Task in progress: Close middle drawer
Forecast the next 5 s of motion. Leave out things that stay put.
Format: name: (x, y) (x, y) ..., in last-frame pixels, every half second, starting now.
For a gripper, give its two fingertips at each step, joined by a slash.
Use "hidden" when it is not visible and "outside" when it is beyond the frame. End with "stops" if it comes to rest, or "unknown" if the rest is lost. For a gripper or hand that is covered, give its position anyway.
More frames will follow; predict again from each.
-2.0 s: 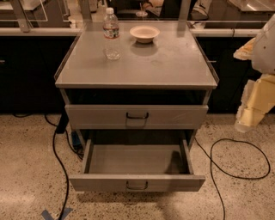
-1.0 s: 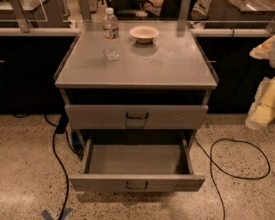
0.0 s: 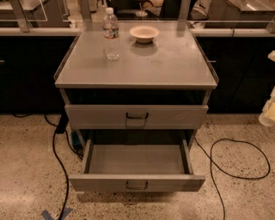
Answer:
robot gripper: (269, 56)/(264, 122) (269, 61)/(264, 132) (267, 68)/(263, 138) (263, 80)/(262, 144) (263, 90)/(263, 153) (264, 99)/(266, 164) (266, 108)/(268, 174) (264, 117)/(267, 181) (261, 126)/(265, 187) (261, 136)/(265, 196) (262, 146)/(264, 207)

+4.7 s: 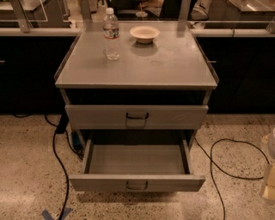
robot gripper: (262, 140)/(266, 201) (261, 148)/(263, 210) (257, 157)/(259, 215) (251, 165)/(255, 218) (245, 174)/(251, 218) (239, 182)/(247, 218) (234, 191)/(243, 218) (231, 193)/(241, 218) (224, 201)/(233, 218) (217, 207)/(226, 218) (211, 212)/(218, 218)

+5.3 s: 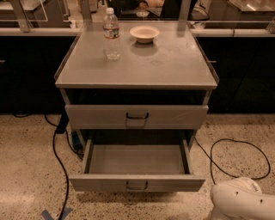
robot gripper: (208, 218)/(212, 218) (210, 218)/(212, 218) (209, 218)/(209, 218) (207, 218)/(206, 218) (205, 217)/(202, 218) (203, 212)/(199, 218) (201, 209)/(195, 218) (200, 207)/(193, 218) (198, 202)/(189, 218) (198, 198)/(187, 218) (198, 193)/(184, 218)

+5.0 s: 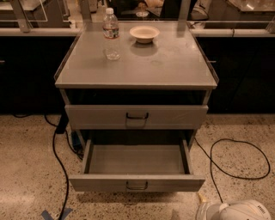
gray drawer with black handle: (137, 162) (137, 162) (137, 162) (137, 162) (137, 162) (137, 162) (137, 162) (137, 162) (137, 161) (137, 158) (137, 154)
robot gripper: (198, 193)/(184, 218) (195, 192)/(181, 218) (194, 192)/(180, 218) (193, 191)/(179, 218) (196, 181)/(180, 218) (196, 182)/(180, 218) (193, 186)/(179, 218) (192, 185)/(178, 218) (190, 181)/(176, 218) (188, 175)/(173, 214) (185, 169)/(170, 207)

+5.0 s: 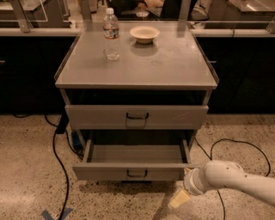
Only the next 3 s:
gray drawer with black handle: (137, 154) (137, 151) (137, 148) (137, 145) (137, 142) (137, 138) (137, 135)
robot gripper: (185, 169)/(170, 207) (180, 167)/(166, 203) (177, 163)/(163, 197) (176, 159)/(162, 191) (175, 155)/(160, 185) (173, 149)/(158, 176) (172, 145)/(156, 169)

